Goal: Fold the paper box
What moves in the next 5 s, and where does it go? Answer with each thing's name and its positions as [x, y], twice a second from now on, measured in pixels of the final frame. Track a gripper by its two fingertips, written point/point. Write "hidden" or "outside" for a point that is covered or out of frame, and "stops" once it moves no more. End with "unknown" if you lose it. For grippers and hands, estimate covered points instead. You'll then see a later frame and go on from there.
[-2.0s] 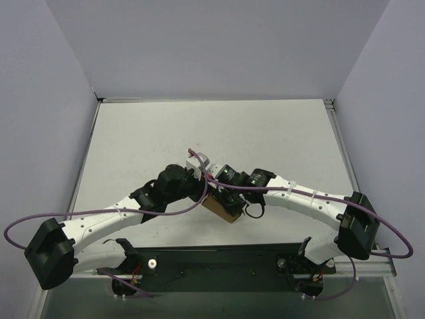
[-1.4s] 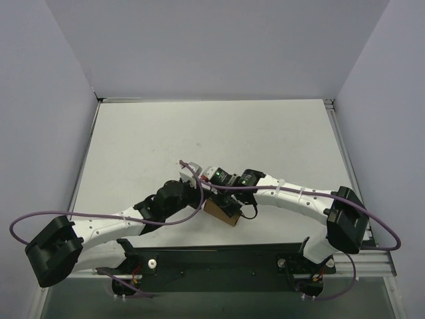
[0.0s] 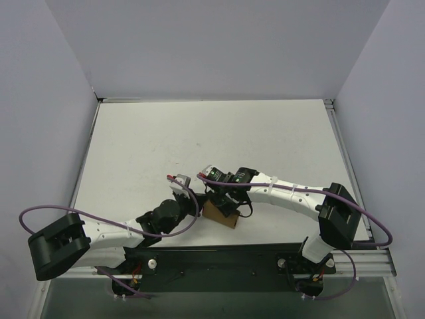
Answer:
brown paper box: [221, 212] [221, 206] [220, 201] [220, 198] [221, 197] [226, 198] [234, 202] stops
robot's left gripper: [207, 196]/[207, 196] [203, 186]/[203, 186] [204, 186]/[204, 186] [206, 185]/[206, 185] [206, 184]/[206, 184] [209, 182]/[209, 182] [219, 189]/[219, 189] stops
robot's right gripper: [225, 212]/[231, 207] [223, 200]/[228, 194] [224, 199]/[229, 193] [224, 198]/[229, 192] [224, 197]/[230, 192] [225, 198]/[231, 192] [218, 184]/[232, 177] [238, 190]/[254, 184] [250, 206]/[260, 204] [254, 207]/[258, 206] [253, 207]/[256, 206]

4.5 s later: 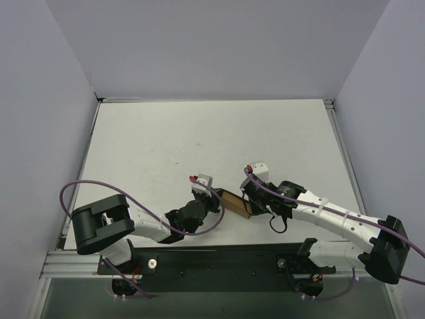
brown paper box: [236, 203] [237, 203] [237, 202] [238, 201] [241, 202] [242, 203] [244, 203] [246, 204] [243, 215] [237, 231] [231, 231]
robot's left gripper: [221, 191]/[221, 191] [222, 191]/[222, 191] [222, 190]/[222, 190] [222, 190]/[222, 190] [224, 190]/[224, 190] [225, 191]/[225, 191] [226, 191]/[226, 191] [228, 192]/[228, 192] [226, 190]/[226, 190] [226, 206]/[226, 206] [218, 207]/[221, 209]
robot's right gripper: [253, 208]/[258, 206] [253, 207]/[256, 206] [254, 204]/[256, 204] [254, 201]/[256, 201] [256, 201]/[258, 202] [257, 201]/[260, 202] [259, 201]/[262, 202] [261, 200]/[263, 201] [255, 202]/[258, 203] [252, 201]/[254, 202] [243, 203]/[261, 208]

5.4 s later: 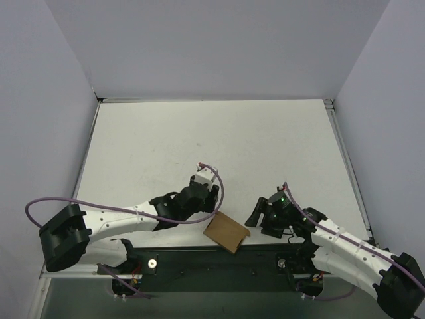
brown paper box: [226, 232] [226, 232] [226, 232] [226, 232] [226, 225] [221, 213] [217, 202] [217, 202] [219, 201] [221, 196] [221, 196]
robot's left gripper: [206, 193]/[218, 198] [197, 194]/[209, 198] [185, 176]/[198, 180] [182, 175]/[194, 180] [183, 174]/[195, 180] [186, 172]/[197, 178] [192, 180]/[201, 183] [196, 188]/[202, 190] [201, 191]/[201, 191] [204, 190]/[204, 190] [205, 191]/[205, 191]
robot's right gripper: [246, 224]/[261, 231] [242, 226]/[252, 234] [249, 231]/[254, 237] [247, 231]/[250, 236] [248, 227]/[250, 228] [240, 202]/[242, 202] [233, 192]/[235, 191] [233, 192]/[235, 191] [233, 192]/[235, 191] [227, 201]/[244, 186] [225, 194]/[232, 186]

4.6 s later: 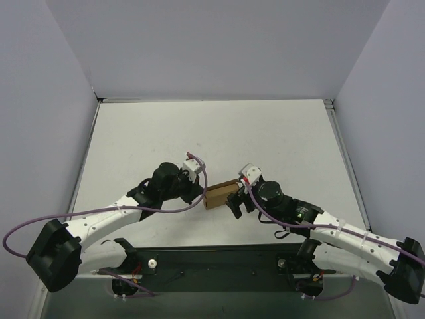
brown paper box: [222, 195] [221, 196] [220, 196] [220, 196] [219, 195] [219, 196] [221, 201] [225, 208] [225, 215] [223, 213] [222, 210]
robot's left gripper: [204, 190]/[204, 190] [204, 191]/[204, 191] [204, 191]/[204, 191] [204, 191]/[204, 191] [204, 191]/[204, 191] [202, 189]/[202, 189] [203, 191]/[203, 191] [208, 200]/[208, 200] [209, 205]/[209, 205] [206, 204]/[206, 204] [201, 195]/[207, 202]
robot's right gripper: [226, 202]/[244, 185] [223, 195]/[228, 189] [211, 195]/[214, 192] [208, 195]/[211, 193] [206, 194]/[208, 192] [204, 191]/[207, 190] [208, 202]/[223, 187] [221, 207]/[230, 186] [222, 217]/[228, 194] [222, 221]/[225, 204] [222, 213]/[225, 204]

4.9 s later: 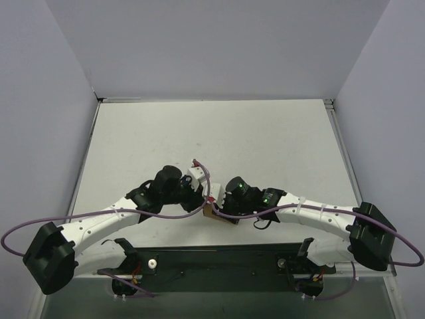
brown paper box: [221, 211] [224, 205] [224, 205] [224, 205] [224, 205] [226, 205] [227, 205] [227, 205] [228, 203] stops
robot's left gripper: [204, 199]/[206, 202] [198, 181]/[206, 191] [203, 189]/[207, 195] [206, 191]/[208, 195] [208, 195]/[208, 195] [210, 195]/[210, 195] [213, 195]/[213, 195] [213, 194]/[213, 194] [212, 192]/[212, 192] [212, 191]/[212, 191] [211, 188]/[211, 188]
robot's right gripper: [221, 216]/[223, 207] [224, 208]/[227, 200] [225, 209]/[227, 201] [225, 209]/[227, 201] [225, 210]/[227, 201] [227, 209]/[229, 201] [228, 210]/[231, 202] [228, 209]/[231, 201] [227, 207]/[231, 200] [228, 206]/[231, 199] [226, 204]/[230, 197]

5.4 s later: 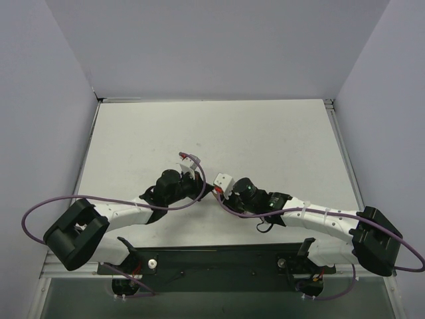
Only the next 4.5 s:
brown paper box: [230, 201] [230, 200] [232, 198] [233, 198] [233, 197] [233, 197] [231, 198] [227, 199] [218, 200] [215, 201]
robot's left gripper: [212, 187]/[212, 187] [210, 185]/[210, 185] [212, 183]/[212, 183] [213, 181]/[213, 181] [214, 181]/[214, 181] [215, 181]/[215, 181] [205, 195]/[205, 195] [197, 194]/[197, 194] [181, 184]/[188, 186] [184, 186]/[194, 189]
robot's right gripper: [227, 203]/[230, 196] [225, 201]/[229, 194] [226, 199]/[230, 192] [227, 197]/[231, 191] [228, 197]/[232, 190] [228, 196]/[232, 190] [225, 200]/[231, 191] [223, 199]/[227, 193] [212, 198]/[216, 193] [213, 195]/[216, 192]

